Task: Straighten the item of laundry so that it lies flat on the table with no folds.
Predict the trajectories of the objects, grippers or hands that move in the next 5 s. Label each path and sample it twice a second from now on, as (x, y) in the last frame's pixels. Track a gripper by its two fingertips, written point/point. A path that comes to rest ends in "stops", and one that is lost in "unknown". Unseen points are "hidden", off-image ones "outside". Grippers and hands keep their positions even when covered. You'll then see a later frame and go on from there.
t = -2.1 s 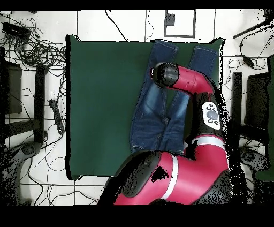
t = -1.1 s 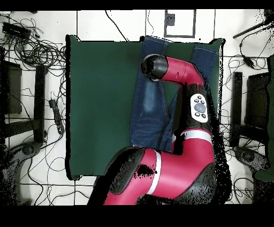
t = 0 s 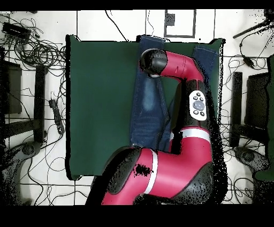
gripper: (151, 64)/(151, 64) (147, 64)/(155, 62) (150, 63)/(158, 61) (151, 62)/(160, 60) (155, 66)/(163, 64) (155, 65)/(163, 63) (158, 68)/(166, 66) (166, 74)/(174, 72) (175, 77)/(184, 75) (182, 81)/(192, 79) (181, 88)/(191, 87)

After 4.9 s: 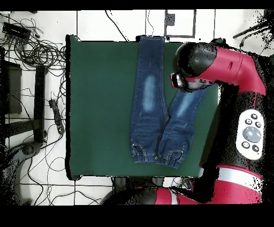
gripper: (182, 84)/(192, 83) (179, 95)/(189, 94) (173, 100)/(183, 98) (163, 97)/(173, 96) (158, 95)/(169, 95) (155, 93)/(165, 92) (154, 89)/(164, 88) (144, 85)/(154, 87) (142, 85)/(152, 87) (142, 92)/(152, 94) (140, 100)/(149, 102)

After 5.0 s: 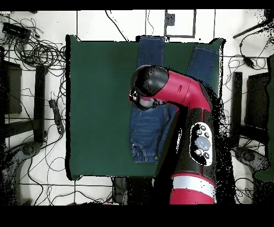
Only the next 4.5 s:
gripper: (139, 102)/(149, 104) (138, 105)/(147, 107) (136, 108)/(145, 110) (133, 113)/(142, 114) (133, 118)/(142, 119) (138, 124)/(147, 125) (139, 123)/(148, 125) (145, 126)/(153, 128) (144, 132)/(152, 135) (139, 133)/(147, 136)

